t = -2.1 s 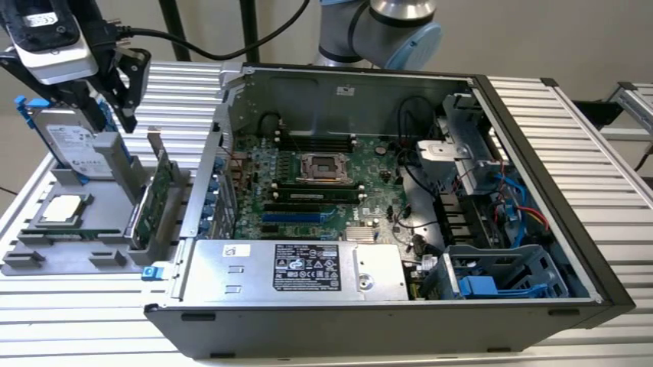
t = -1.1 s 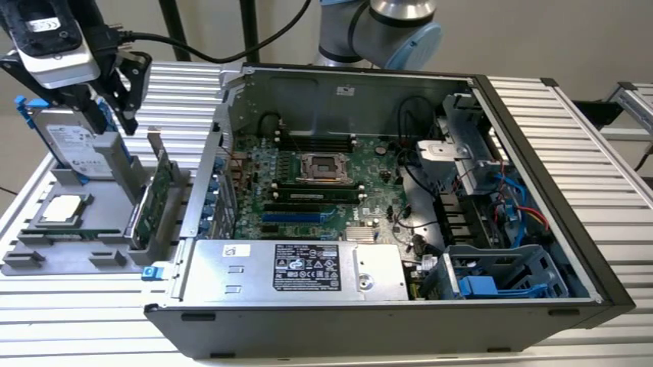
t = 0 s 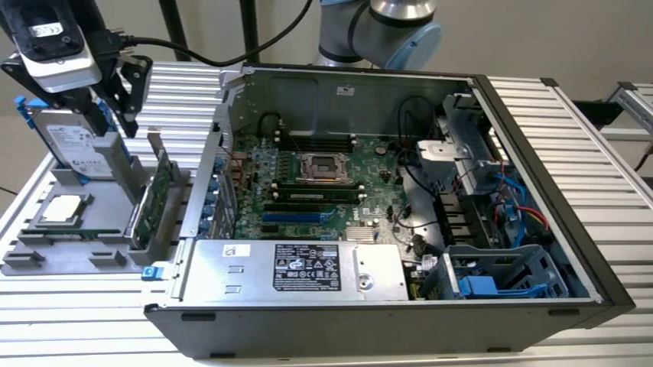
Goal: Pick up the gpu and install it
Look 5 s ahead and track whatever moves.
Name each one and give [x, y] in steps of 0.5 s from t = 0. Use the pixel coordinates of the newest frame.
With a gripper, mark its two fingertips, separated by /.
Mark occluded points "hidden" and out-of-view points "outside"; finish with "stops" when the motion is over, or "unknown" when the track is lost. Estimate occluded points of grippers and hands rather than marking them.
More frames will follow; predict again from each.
gripper: [150, 127]/[74, 125] [150, 128]/[75, 126] [150, 129]/[75, 127] [150, 130]/[75, 128] [151, 131]/[76, 129] [151, 131]/[76, 130] [151, 132]/[76, 130] [151, 132]/[77, 130] [151, 134]/[77, 132] [151, 139]/[77, 137] [151, 143]/[78, 142]

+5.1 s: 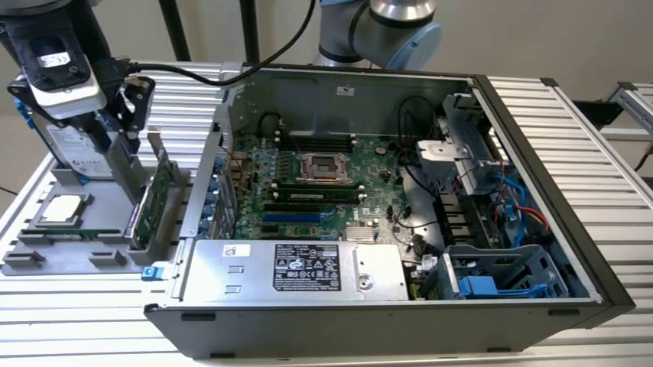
gripper: [151, 144]/[78, 142] [151, 147]/[78, 145] [151, 149]/[78, 148] [151, 152]/[78, 150] [151, 154]/[78, 152] [151, 156]/[78, 155] [151, 159]/[78, 157] [151, 161]/[78, 159] [151, 163]/[78, 161] stops

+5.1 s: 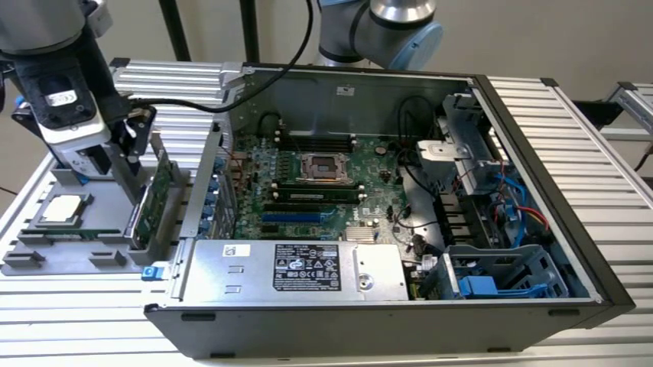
gripper: [151, 167]/[78, 164] [151, 168]/[78, 166] [151, 170]/[78, 167] [151, 171]/[79, 168] [152, 172]/[79, 169] [152, 173]/[79, 170] [152, 174]/[80, 171] [152, 174]/[80, 172] [152, 177]/[80, 174] [153, 179]/[81, 176] [155, 180]/[84, 178]

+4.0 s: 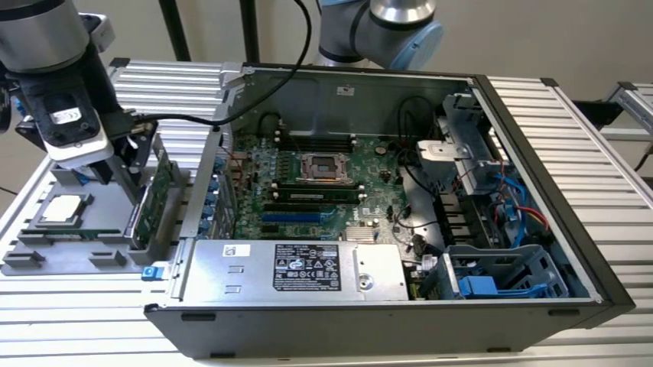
gripper: [152, 177]/[80, 174] [153, 179]/[81, 176] [155, 180]/[84, 178] [157, 182]/[86, 180] [157, 183]/[87, 181] [158, 184]/[88, 182] [160, 189]/[91, 187] [162, 193]/[94, 190] [163, 197]/[96, 193] [165, 200]/[99, 197] [166, 204]/[101, 200]

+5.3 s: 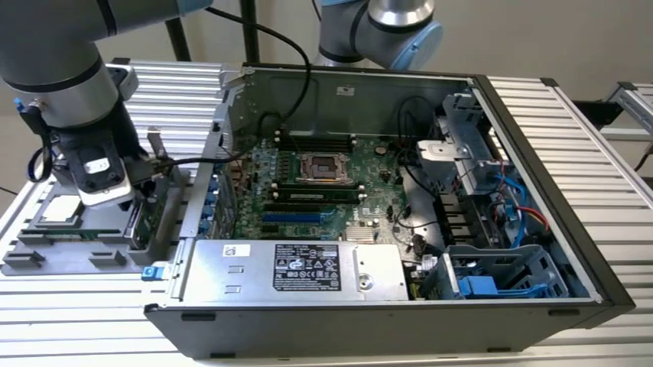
gripper: [167, 206]/[102, 202] [168, 209]/[104, 205] [168, 210]/[105, 206] [168, 210]/[105, 207] [168, 210]/[105, 207] [168, 210]/[104, 207] [168, 210]/[104, 207] [140, 214]/[140, 214] stops

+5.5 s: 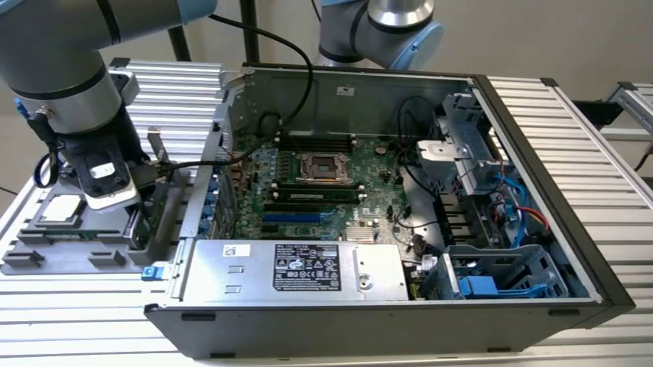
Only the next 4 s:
green graphics card: [151, 199] [150, 197] [149, 195] [148, 194] [146, 192] [145, 190] stops
gripper: [140, 214]/[140, 214] [139, 213]/[139, 213] [138, 211]/[138, 211] [137, 209]/[137, 209] [136, 207]/[136, 207] [135, 205]/[135, 205] stops

